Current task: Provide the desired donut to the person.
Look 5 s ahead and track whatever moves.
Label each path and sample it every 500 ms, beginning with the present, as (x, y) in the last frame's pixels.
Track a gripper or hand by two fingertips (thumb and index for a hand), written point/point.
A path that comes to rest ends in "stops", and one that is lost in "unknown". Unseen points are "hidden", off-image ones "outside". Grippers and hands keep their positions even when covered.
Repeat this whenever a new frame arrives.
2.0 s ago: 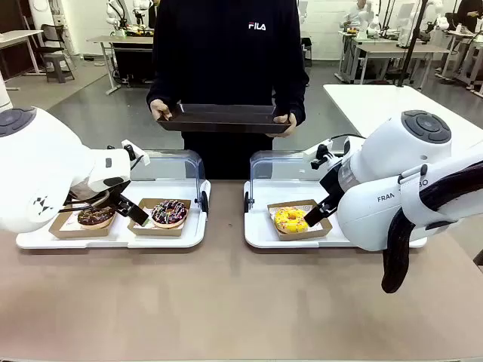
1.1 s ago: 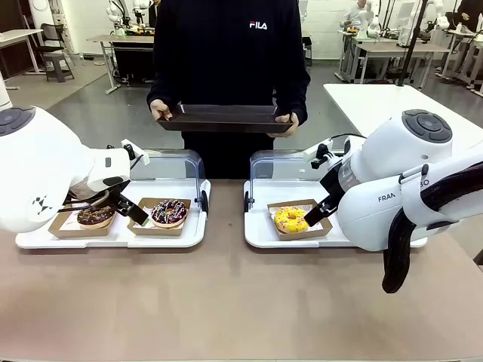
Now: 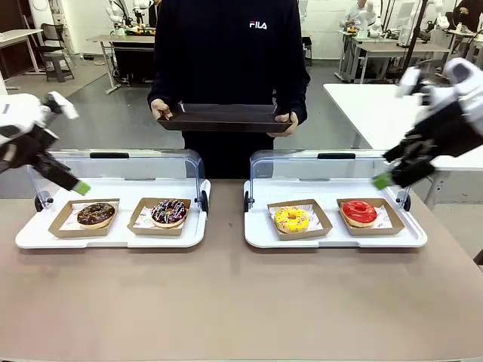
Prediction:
hand on the left: (171, 116)/(160, 121) (171, 116)/(160, 121) (171, 116)/(160, 121) (171, 116)/(160, 121) (172, 117)/(161, 122) (173, 116)/(162, 122) (154, 123)/(140, 129) (131, 131)/(112, 139) (108, 139)/(84, 149) stops
hand on the right: (275, 118)/(269, 135) (275, 118)/(269, 135) (274, 118)/(269, 135) (275, 118)/(269, 135) (275, 119)/(269, 136) (276, 117)/(275, 133) (273, 116)/(272, 130) (270, 114)/(267, 128) (266, 112)/(262, 126) (274, 112)/(271, 126) (279, 111)/(274, 125)
robot's left gripper: (89, 193)/(70, 176) (42, 189)/(33, 170) (26, 183)/(18, 164) (22, 176)/(14, 157) stops
robot's right gripper: (382, 162)/(372, 186) (418, 159)/(414, 186) (421, 148)/(417, 175) (428, 140)/(422, 167) stops

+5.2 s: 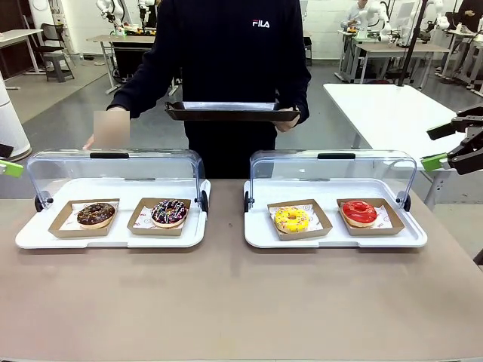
chocolate donut in a paper box: (85, 218) (85, 218) (85, 218) (85, 218) (85, 218) (85, 218) (85, 214) (85, 208) (51, 203) (16, 181) (3, 169)
hand on the left: (111, 140)/(84, 148) (111, 140)/(84, 148) (111, 140)/(84, 148) (112, 140)/(84, 148) (113, 142)/(84, 148) (114, 143)/(84, 148) (114, 143)/(84, 148) (114, 143)/(84, 148) (114, 143)/(84, 148) (146, 125)/(138, 138) (175, 110)/(177, 127)
robot's left gripper: (21, 173)/(12, 155) (44, 213)/(41, 188) (50, 232)/(52, 205) (52, 232)/(56, 203) (52, 239)/(57, 213) (55, 237)/(59, 218) (58, 235)/(59, 231) (58, 230)/(58, 229) (37, 220)/(37, 220) outside outside

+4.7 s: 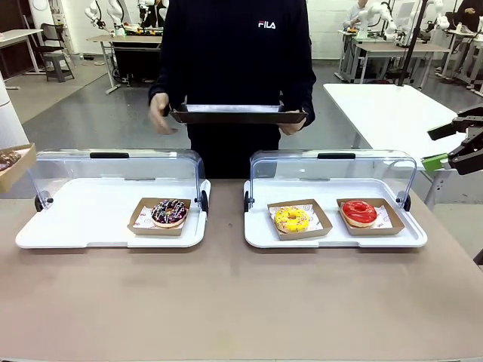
chocolate donut in a paper box: (2, 168) (3, 170) (3, 170) (3, 170) (3, 170) (47, 151) (103, 127) (158, 103) (170, 115) (182, 127) (191, 137)
dark serving tray: (239, 115) (241, 115) (236, 118) (225, 127) (220, 139) stops
hand on the left: (166, 113)/(174, 131) (181, 109)/(179, 124) (176, 111)/(168, 121) (155, 119)/(144, 131) (145, 130)/(136, 143) (143, 132)/(136, 146) stops
hand on the right: (287, 112)/(280, 127) (287, 115)/(281, 128) (299, 118)/(293, 122) (298, 123)/(303, 132) (297, 133)/(305, 144) (297, 135)/(305, 147) stops
robot's left gripper: outside outside outside outside outside outside (19, 118)/(20, 117) (126, 114)/(127, 114) (161, 137)/(161, 136) (164, 140)/(165, 139) (163, 152)/(170, 136)

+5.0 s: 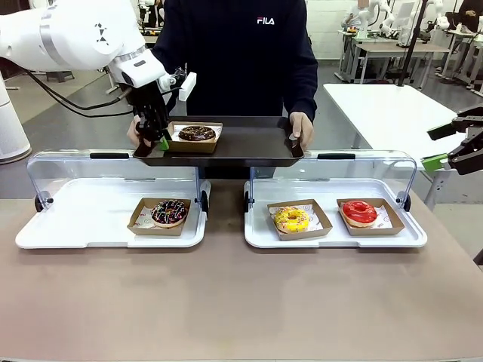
chocolate donut in a paper box: (191, 137) (191, 137) (190, 136) (192, 128) (196, 112) (202, 108) stops
dark serving tray: (219, 142) (219, 142) (219, 141) (221, 133) (225, 118) stops
hand on the left: (140, 131)/(137, 146) (140, 131)/(137, 146) (143, 130)/(138, 144) (149, 124)/(147, 140) (160, 104)/(154, 118) (161, 103)/(158, 115) (165, 105)/(159, 118) (165, 106)/(160, 118) (169, 107)/(161, 119) stops
hand on the right: (297, 136)/(304, 149) (297, 136)/(304, 149) (297, 134)/(304, 147) (296, 125)/(303, 141) (291, 112)/(297, 125) (290, 105)/(294, 122) (290, 106)/(294, 124) stops
robot's left gripper: (163, 152)/(170, 136) (158, 148)/(166, 133) (148, 149)/(159, 129) (146, 150)/(158, 130) (147, 151)/(159, 131) (142, 149)/(153, 130) (64, 168)/(76, 152) (53, 210)/(63, 188) (24, 200)/(30, 176) (19, 190)/(22, 165) (24, 181)/(25, 155)

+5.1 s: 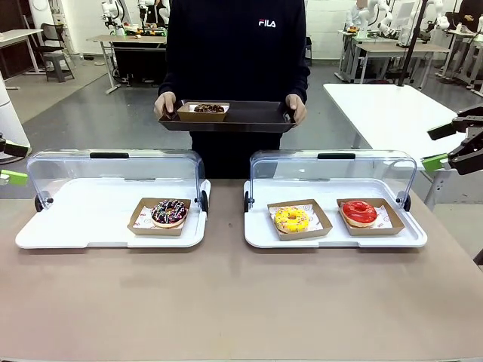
chocolate donut in a paper box: (204, 111) (202, 109) (198, 109) (191, 110) (190, 110) (196, 110) (201, 110) stops
dark serving tray: (227, 116) (226, 115) (222, 115) (214, 117) (213, 116) (219, 116) (224, 116) stops
hand on the left: (171, 111)/(159, 119) (170, 107)/(156, 116) (166, 106)/(154, 115) (158, 107)/(146, 115) (158, 107)/(146, 116) (164, 108)/(151, 116) (168, 107)/(156, 116) stops
hand on the right: (293, 109)/(296, 124) (298, 106)/(292, 126) (358, 136)/(376, 150) stops
robot's right gripper: (429, 138)/(424, 165) (429, 138)/(424, 165) (429, 138)/(424, 165) (429, 138)/(424, 165) (429, 138)/(424, 165) (431, 135)/(425, 162) (407, 167)/(411, 191) (387, 210)/(394, 236) (400, 211)/(412, 236) (389, 210)/(399, 234) (387, 218)/(390, 228)

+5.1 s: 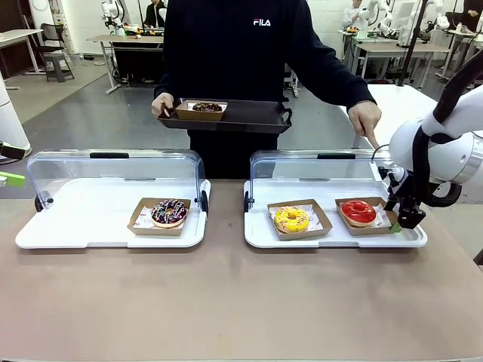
chocolate donut in a paper box: (202, 110) (202, 111) (202, 111) (202, 111) (202, 111) (202, 110) (201, 112) (197, 120) (194, 128) (194, 134) (194, 139)
red glazed donut in a paper box: (367, 216) (368, 214) (370, 212) (384, 208) (398, 205) (387, 169) (386, 163) stops
dark serving tray: (225, 116) (225, 117) (225, 117) (225, 117) (225, 117) (226, 117) (224, 118) (223, 126) (222, 134) (222, 139) (223, 144)
hand on the left: (170, 107)/(157, 117) (170, 107)/(157, 117) (170, 108)/(156, 118) (170, 108)/(156, 118) (170, 108)/(156, 118) (170, 107)/(157, 117) (170, 108)/(157, 118) (162, 116)/(149, 126) (153, 124)/(142, 135) (151, 130)/(141, 140) (149, 136)/(140, 146)
hand on the right: (362, 135)/(379, 150) (362, 135)/(379, 150) (362, 135)/(379, 150) (362, 135)/(379, 150) (362, 135)/(379, 150) (359, 136)/(376, 146) (305, 117)/(307, 133) (294, 119)/(297, 135) (298, 126)/(303, 142) (299, 131)/(306, 145) (301, 135)/(309, 148)
robot's right gripper: (389, 221)/(390, 224) (391, 225)/(391, 226) (392, 228)/(392, 229) (403, 226)/(403, 227) (436, 233)/(436, 233) (430, 186)/(430, 187) stops

